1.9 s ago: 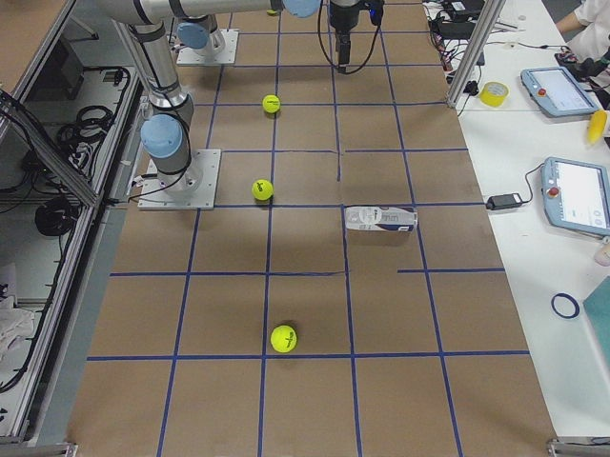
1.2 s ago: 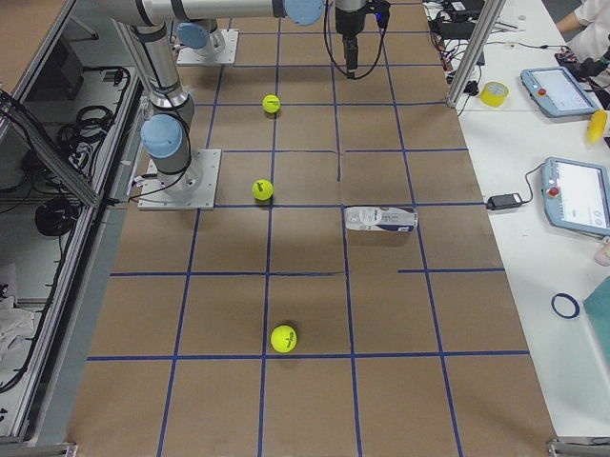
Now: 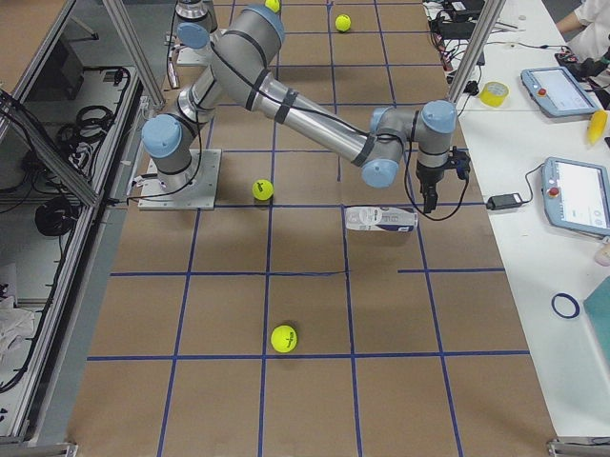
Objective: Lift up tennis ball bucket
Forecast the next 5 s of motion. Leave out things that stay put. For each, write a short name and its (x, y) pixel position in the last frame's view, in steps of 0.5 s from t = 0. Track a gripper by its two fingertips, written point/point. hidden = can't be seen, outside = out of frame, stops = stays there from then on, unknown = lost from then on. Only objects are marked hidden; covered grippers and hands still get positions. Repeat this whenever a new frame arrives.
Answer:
clear tennis ball can with white label: (381, 219) (381, 219) (381, 219) (381, 219) (382, 208) (381, 185) (372, 140) (364, 124) (355, 108) (347, 93) (343, 89)
robot's right gripper: (423, 195)/(426, 215) (415, 210)/(417, 230) (408, 212)/(411, 234) (405, 213)/(411, 234) (408, 213)/(413, 230) (409, 179)/(416, 198) (392, 120)/(406, 134) (374, 97)/(391, 104) (355, 85)/(373, 88) (342, 78)/(360, 76) (333, 76)/(350, 72)

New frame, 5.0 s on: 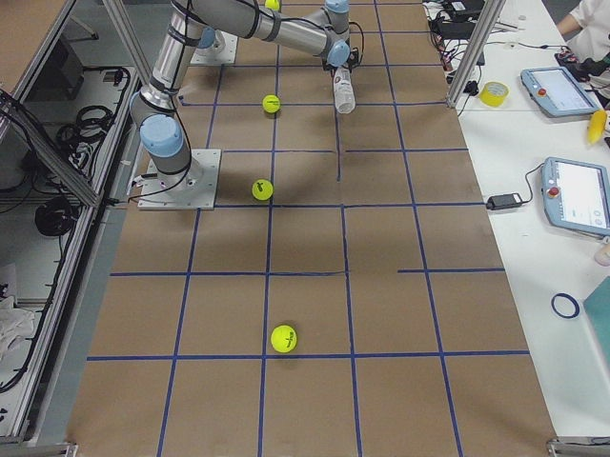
clear tennis ball can with white label: (343, 89) (338, 87) (337, 87) (337, 87) (337, 87) (337, 87) (340, 81) (345, 68) (351, 56) (357, 47) (363, 40)
robot's left gripper: outside outside outside outside/(341, 7) (342, 31)/(348, 35) (344, 53)/(350, 54) (339, 67)/(346, 68) (342, 71)/(345, 71) (363, 41)/(364, 41) (373, 10)/(374, 11) (376, 20)/(377, 21)
robot's right gripper: (333, 76)/(350, 72) (328, 71)/(347, 69) (338, 66)/(359, 64) (355, 61)/(379, 63) (342, 49)/(365, 60) (327, 34)/(342, 51) (326, 31)/(334, 48) (334, 44)/(338, 61) (350, 57)/(353, 75) (352, 56)/(355, 74) (358, 47)/(361, 66)

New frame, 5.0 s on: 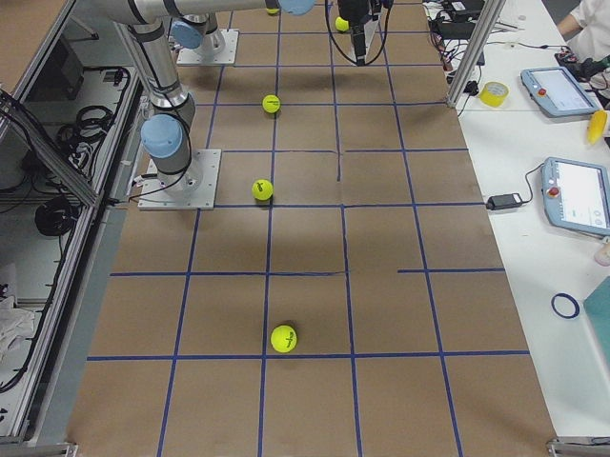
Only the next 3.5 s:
clear tennis ball can with white label: (363, 40) (365, 52) (364, 56) stops
robot's left gripper: (376, 20)/(377, 21) (379, 39)/(379, 39) (374, 45)/(375, 48) (372, 37)/(373, 47) (366, 12)/(368, 26) outside outside outside

